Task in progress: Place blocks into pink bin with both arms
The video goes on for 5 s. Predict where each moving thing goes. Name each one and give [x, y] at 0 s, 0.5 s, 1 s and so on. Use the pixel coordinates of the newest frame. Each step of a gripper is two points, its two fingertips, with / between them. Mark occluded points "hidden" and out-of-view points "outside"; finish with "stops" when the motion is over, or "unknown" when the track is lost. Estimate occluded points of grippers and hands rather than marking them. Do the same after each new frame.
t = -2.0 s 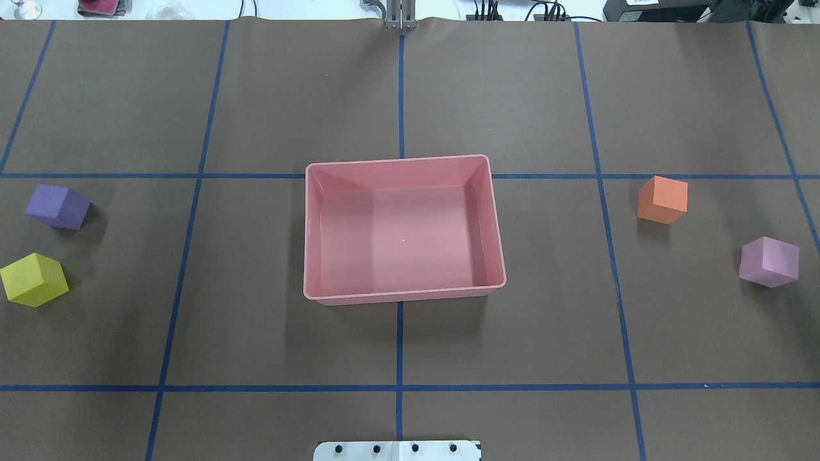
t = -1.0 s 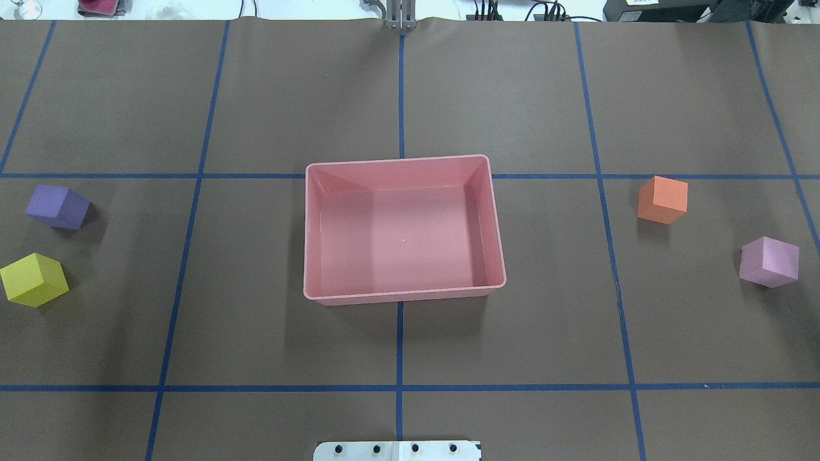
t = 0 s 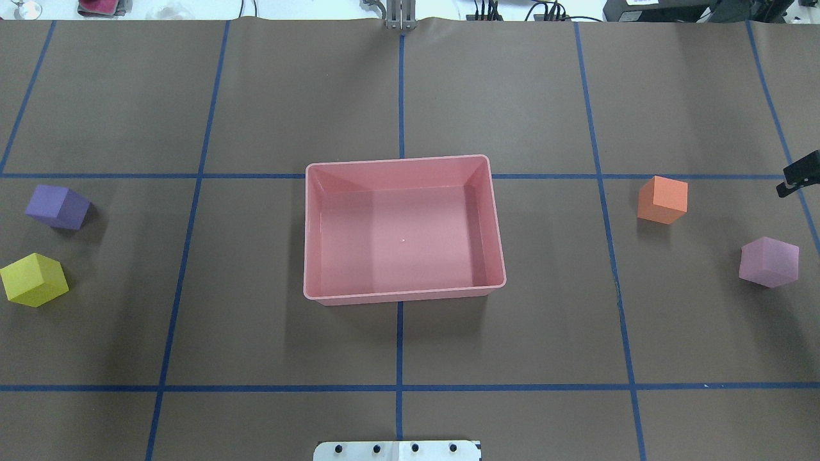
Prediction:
light pink block: [769, 261] [769, 261] [769, 261] [769, 261] [744, 243] [685, 190] [612, 146] [534, 185] [465, 221] [448, 243] [447, 241]
yellow block: [35, 279] [35, 279] [35, 279] [35, 279] [35, 279] [35, 279] [35, 279] [37, 278] [51, 271] [142, 221] [268, 180]
robot's left gripper: outside outside outside outside outside/[7, 212] outside/[39, 236] outside/[43, 260] outside/[49, 272] [27, 281]/[60, 273] [127, 227]/[153, 213] [255, 182]/[281, 162]
robot's right gripper: [782, 195]/outside [765, 230]/[815, 238] [756, 248]/[806, 257] [749, 259]/[798, 268] [734, 243]/[763, 250] [668, 179]/[697, 187] [596, 138]/[627, 149] [506, 179]/[536, 191] [451, 214]/[479, 225] [433, 229]/[469, 243] [444, 202]/[491, 223]

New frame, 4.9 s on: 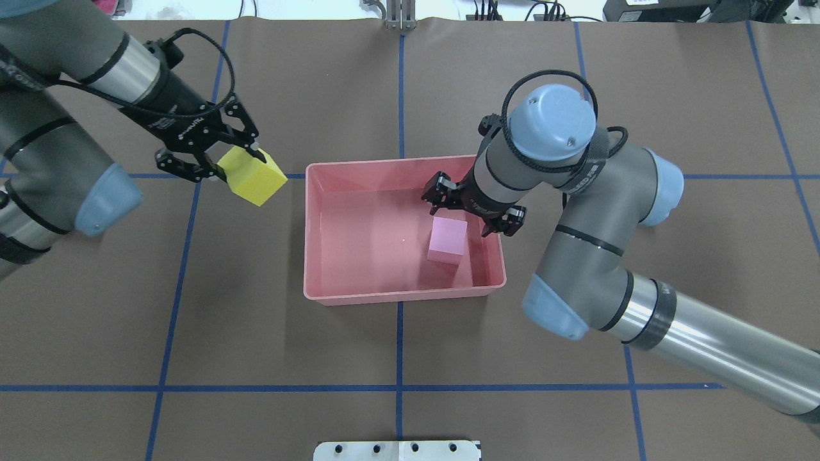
yellow block: [252, 174] [344, 205] [378, 232] stops
robot's left gripper: [235, 183]/[261, 163] [334, 209]/[361, 192] [363, 235]/[389, 222] [369, 240]/[395, 227] [366, 240]/[398, 224] [359, 239]/[403, 217] [361, 237]/[405, 214] [357, 201]/[405, 174] [309, 150]/[359, 119] [285, 144]/[334, 114] [283, 143]/[333, 112]
robot's right gripper: [436, 213]/[483, 232] [542, 140]/[589, 163] [604, 149]/[651, 165] [618, 163]/[664, 178] [630, 173]/[676, 188] [635, 178]/[678, 191] [639, 182]/[668, 191] [635, 176]/[663, 185] [631, 164]/[637, 166] [637, 166]/[659, 173] [631, 170]/[679, 187]

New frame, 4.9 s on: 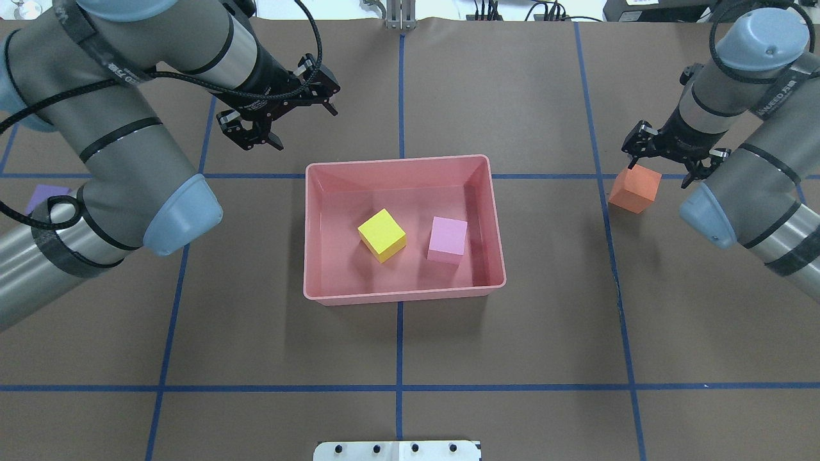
orange block: [634, 187] [634, 188] [634, 190] [622, 183] [555, 142] [481, 185] [415, 247] [413, 265] [413, 276] stops
purple block: [58, 207] hidden hidden [58, 207] [58, 207] [58, 207] [58, 207] [58, 207] [64, 204] [79, 194] [94, 185]
robot's left gripper: [283, 143]/[333, 112] [280, 138]/[329, 108] [217, 114]/[269, 93] [78, 119]/[133, 121] outside/[38, 160] outside/[12, 190] outside/[17, 192] outside/[36, 197] [36, 210]/[80, 215] [45, 209]/[85, 217] [66, 202]/[94, 207]
robot's right gripper: [633, 169]/[679, 185] [620, 178]/[665, 197] [617, 188]/[660, 206] [607, 184]/[636, 197] [539, 140]/[570, 156] [446, 157]/[479, 177] [397, 243]/[430, 259] [392, 273]/[425, 288] [390, 273]/[435, 292] [392, 264]/[442, 286] [427, 227]/[476, 252]

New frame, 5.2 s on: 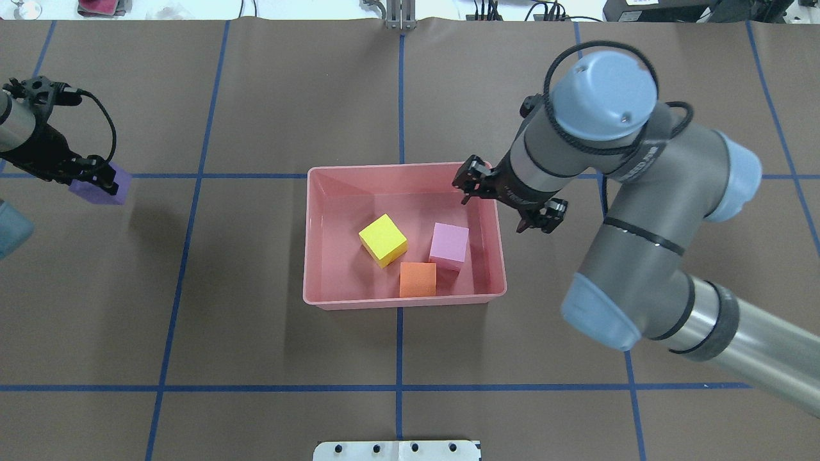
purple block: [100, 182] [223, 198] [280, 229] [328, 263] [337, 266] [340, 272] [341, 279] stops
robot's left gripper: [86, 188]/[115, 191] [205, 200]/[238, 192] [303, 259]/[338, 251] [316, 274]/[350, 267] [321, 271]/[354, 265] [319, 268]/[364, 260] [293, 227]/[348, 215] [116, 170]/[172, 172] outside outside outside
robot's right gripper: [466, 204]/[516, 229] [576, 174]/[629, 188] [622, 174]/[676, 183] [623, 174]/[675, 182] [622, 174]/[674, 183] [622, 174]/[674, 183] [635, 162]/[687, 171] [723, 152]/[778, 158] [808, 142]/outside outside outside

